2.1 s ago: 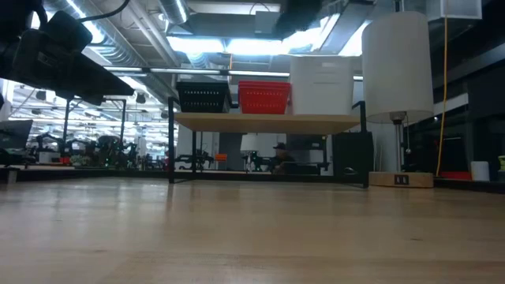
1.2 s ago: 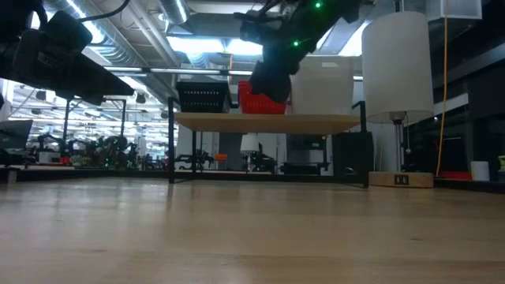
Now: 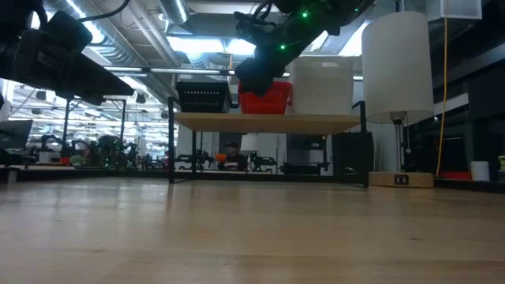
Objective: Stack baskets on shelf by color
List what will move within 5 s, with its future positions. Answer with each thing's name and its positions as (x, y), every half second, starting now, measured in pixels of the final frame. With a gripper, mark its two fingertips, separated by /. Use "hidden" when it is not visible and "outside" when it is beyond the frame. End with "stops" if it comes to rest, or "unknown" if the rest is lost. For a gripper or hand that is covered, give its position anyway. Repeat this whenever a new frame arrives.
robot's right gripper: (239, 90)/(242, 86) (232, 81)/(236, 77) (246, 71)/(249, 66) outside (241, 48)/(242, 45) (250, 73)/(251, 72) (244, 85)/(244, 83) (238, 82)/(239, 81) (234, 70)/(235, 69) (281, 40)/(281, 40) (309, 46)/(308, 47)

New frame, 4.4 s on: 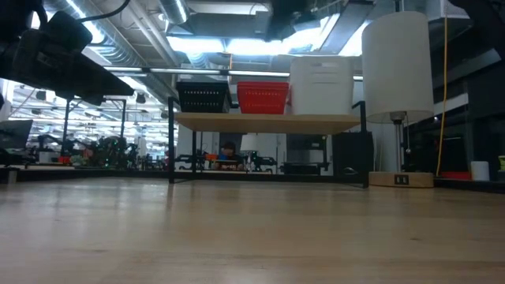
robot's right gripper: (262, 41)/(262, 41) (306, 38)/(305, 39) (322, 71)/(322, 72) (336, 76)/(336, 77) (337, 72)/(337, 72) (338, 71)/(338, 72) (338, 71)/(338, 71) (338, 70)/(338, 71) (367, 37)/(366, 39) (342, 56)/(342, 57) (348, 67)/(347, 67)

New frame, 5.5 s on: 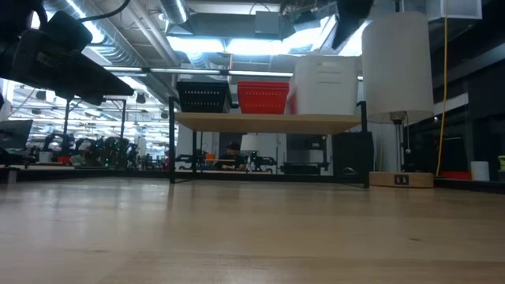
robot's right gripper: (332, 48)/(332, 50) (321, 77)/(319, 77) (310, 76)/(309, 76) (310, 58)/(308, 61) (254, 0)/(254, 6) (255, 39)/(255, 43) (262, 59)/(260, 61) outside (273, 61)/(273, 59) (302, 76)/(302, 75) (315, 79)/(315, 79)

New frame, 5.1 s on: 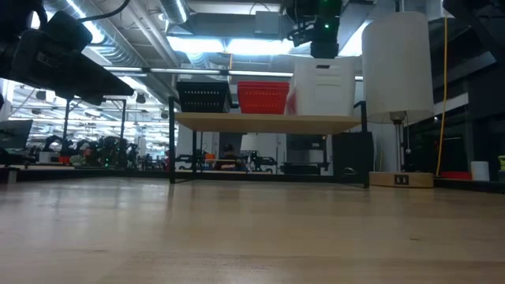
robot's right gripper: (319, 80)/(319, 80) (329, 82)/(329, 82) (329, 82)/(329, 82) (330, 82)/(330, 82) (333, 89)/(333, 89) (321, 69)/(321, 69) (321, 15)/(321, 15) (351, 27)/(351, 27) (390, 62)/(390, 62) (409, 56)/(409, 56) (398, 67)/(398, 67)

